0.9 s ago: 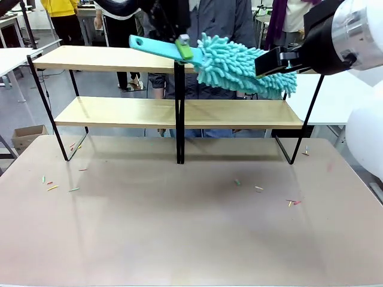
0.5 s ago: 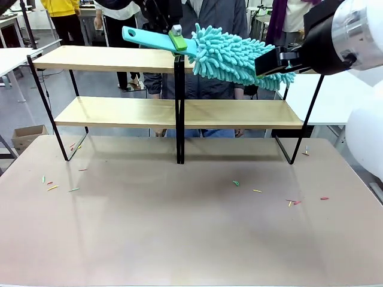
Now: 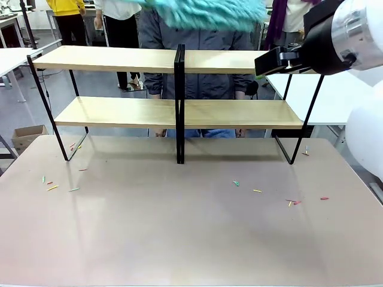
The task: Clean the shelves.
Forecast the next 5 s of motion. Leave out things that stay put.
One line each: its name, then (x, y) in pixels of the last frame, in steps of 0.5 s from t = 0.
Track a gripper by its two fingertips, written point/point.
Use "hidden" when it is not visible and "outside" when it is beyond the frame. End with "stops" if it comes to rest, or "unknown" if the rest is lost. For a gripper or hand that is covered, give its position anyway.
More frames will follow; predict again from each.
turquoise microfiber duster: (187, 6) hidden hidden hidden hidden hidden (22, 47) (47, 137) (68, 150) (86, 175) (89, 205)
robot's left gripper: (150, 0)/(149, 5) outside outside outside outside outside outside outside outside (44, 178)/(45, 175) (26, 197)/(41, 176)
robot's right gripper: (299, 70)/(259, 72) (299, 70)/(259, 72) (298, 70)/(259, 72) (298, 70)/(259, 72) (298, 70)/(259, 72) (299, 69)/(259, 72) (321, 90)/(290, 83) (333, 144)/(316, 120) (330, 156)/(312, 131) (329, 196)/(318, 162) (326, 191)/(313, 157)

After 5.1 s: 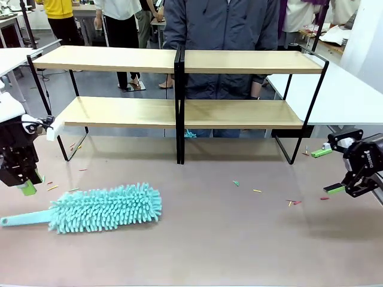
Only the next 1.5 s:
robot's left gripper: (26, 194)/(39, 177) (7, 174)/(25, 171) outside outside
robot's right gripper: (326, 191)/(314, 157) (325, 190)/(313, 156) (325, 175)/(321, 140) (326, 161)/(329, 125)

